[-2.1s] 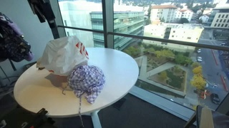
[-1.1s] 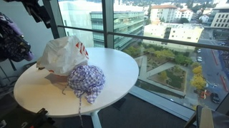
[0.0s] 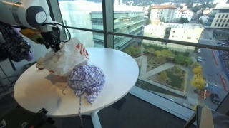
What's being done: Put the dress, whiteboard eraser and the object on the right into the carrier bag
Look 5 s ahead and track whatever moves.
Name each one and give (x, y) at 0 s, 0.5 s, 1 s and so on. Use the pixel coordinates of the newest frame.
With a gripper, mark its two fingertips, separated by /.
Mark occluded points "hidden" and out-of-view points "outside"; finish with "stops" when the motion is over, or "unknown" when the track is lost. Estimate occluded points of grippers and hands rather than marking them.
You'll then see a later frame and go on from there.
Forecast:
white plastic carrier bag with red print: (65, 58) (64, 58) (63, 58) (61, 59) (57, 61) (53, 62) stops
gripper: (57, 54)/(48, 49) (54, 56)/(49, 53) (53, 49)/(53, 49) (49, 45)/(48, 46) (48, 42)/(47, 42) (43, 37)/(43, 37) (44, 39)/(39, 42) (36, 30)/(23, 35) (48, 17)/(37, 21) (73, 28)/(65, 30) (79, 56)/(73, 53)

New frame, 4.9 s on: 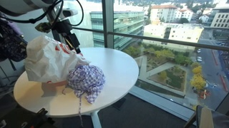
purple checkered dress: (87, 82) (87, 82) (87, 82) (87, 82) (86, 82) (84, 79) (87, 67) (82, 52) (74, 37) (59, 31) (39, 31)
gripper: (79, 53)/(73, 50) (80, 73)/(73, 67) (90, 76)/(82, 73) (92, 80)/(86, 78) (87, 80)/(86, 79) (84, 70)/(83, 70) (83, 42)/(82, 42) (87, 34)/(87, 34) (79, 21)/(78, 21) outside outside

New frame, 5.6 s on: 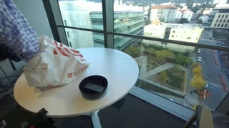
white plastic carrier bag with red print: (54, 64) (55, 64) (56, 64) (59, 65) (64, 65) stops
purple checkered dress: (15, 31) (16, 43) (16, 61) (27, 68) (43, 70) (49, 70) hidden hidden hidden hidden hidden
gripper: outside (5, 21)/(3, 21) (15, 42)/(13, 42) (33, 52)/(32, 51) (59, 53)/(58, 53) (64, 51)/(64, 51) (77, 48)/(77, 49) (80, 56)/(78, 57) (70, 52)/(63, 53) (62, 56)/(54, 54) (71, 62)/(64, 60)

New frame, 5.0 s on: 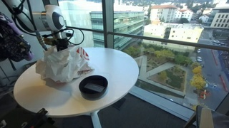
gripper: (71, 62)/(64, 60) (50, 55)/(42, 52) (26, 46)/(14, 41) (30, 53)/(17, 52) (44, 59)/(38, 58) (42, 61)/(37, 59) (41, 62)/(36, 60) (47, 65)/(43, 63) (49, 67)/(46, 66) (47, 64)/(45, 63) (43, 54)/(42, 53)

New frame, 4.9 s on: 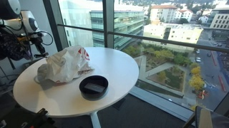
small dark object with black loop: (41, 56) (35, 38) (35, 30) (42, 41) (47, 53) (51, 57) (58, 60) (62, 61) hidden hidden hidden
gripper: (45, 56)/(44, 56) (35, 36)/(34, 35) (39, 28)/(38, 27) (46, 44)/(46, 44) (52, 55)/(51, 54) (55, 59)/(55, 58) (65, 63)/(64, 61) (67, 60)/(65, 59) (72, 53)/(70, 51) (76, 58)/(72, 56) (53, 54)/(48, 51)

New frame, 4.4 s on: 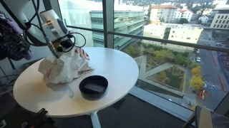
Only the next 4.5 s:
white plastic carrier bag with red print: (65, 66) (61, 63) (62, 65) (63, 66) (64, 66) stops
gripper: (77, 58)/(74, 56) (58, 56)/(53, 53) (51, 51)/(46, 50) (58, 39)/(56, 44) (74, 47)/(73, 47) (85, 69)/(86, 64) (85, 81)/(89, 72) (85, 87)/(89, 77) (89, 93)/(93, 83) (91, 93)/(94, 84)

